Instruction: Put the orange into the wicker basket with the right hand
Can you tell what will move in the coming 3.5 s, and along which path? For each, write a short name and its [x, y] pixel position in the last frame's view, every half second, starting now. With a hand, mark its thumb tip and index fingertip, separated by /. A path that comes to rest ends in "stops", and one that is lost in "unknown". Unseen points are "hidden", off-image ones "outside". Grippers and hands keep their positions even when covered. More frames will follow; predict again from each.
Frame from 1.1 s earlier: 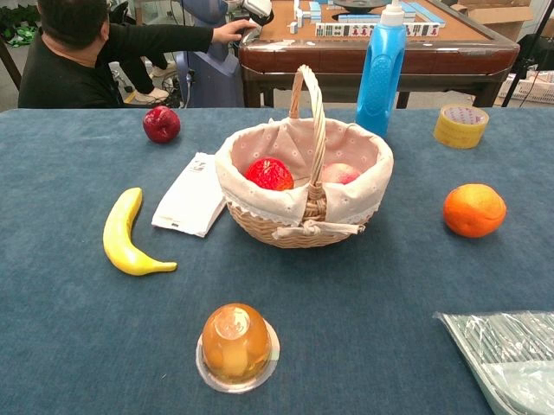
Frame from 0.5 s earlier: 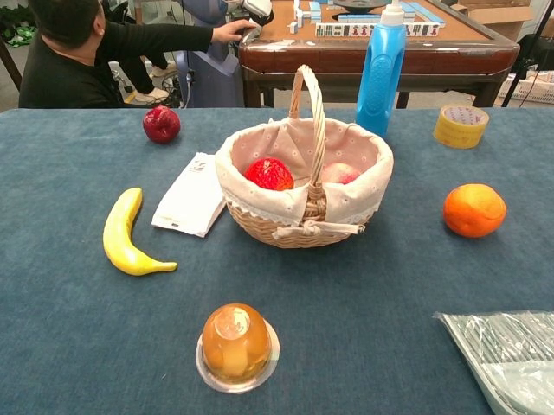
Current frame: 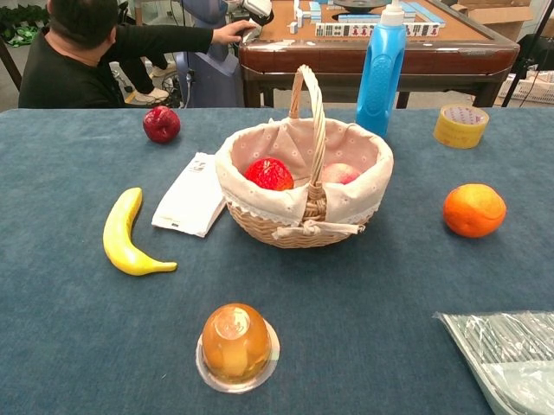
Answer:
orange: [474, 210] [474, 210] [474, 210] [475, 175] [437, 127] [347, 143] [303, 164] [303, 164]
right robot hand: outside [552, 218]/[499, 138] [509, 232]/[461, 163] [492, 197]/[456, 147] [461, 144]/[424, 82] [412, 133]/[369, 59] [475, 119]/[432, 41] outside

